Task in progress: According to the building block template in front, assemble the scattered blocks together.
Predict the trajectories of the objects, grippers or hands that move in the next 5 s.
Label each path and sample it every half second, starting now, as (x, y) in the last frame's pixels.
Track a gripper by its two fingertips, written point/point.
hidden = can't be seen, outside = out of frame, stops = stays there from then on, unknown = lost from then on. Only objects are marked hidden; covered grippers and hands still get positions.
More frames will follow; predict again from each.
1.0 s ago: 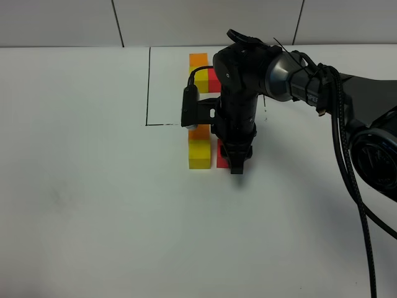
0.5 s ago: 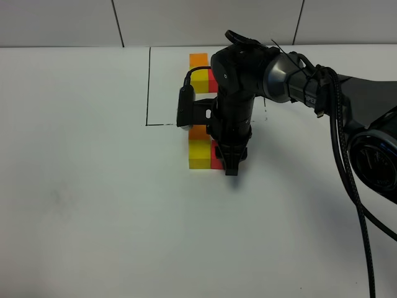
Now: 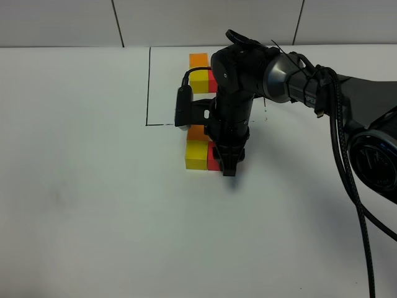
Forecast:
black robot gripper: (229, 174)/(230, 149) (230, 175)/(230, 150) (228, 176)/(229, 150) (225, 176)/(229, 150) (224, 176)/(228, 150) (224, 176)/(229, 148) (228, 167)/(233, 141) outside outside outside outside

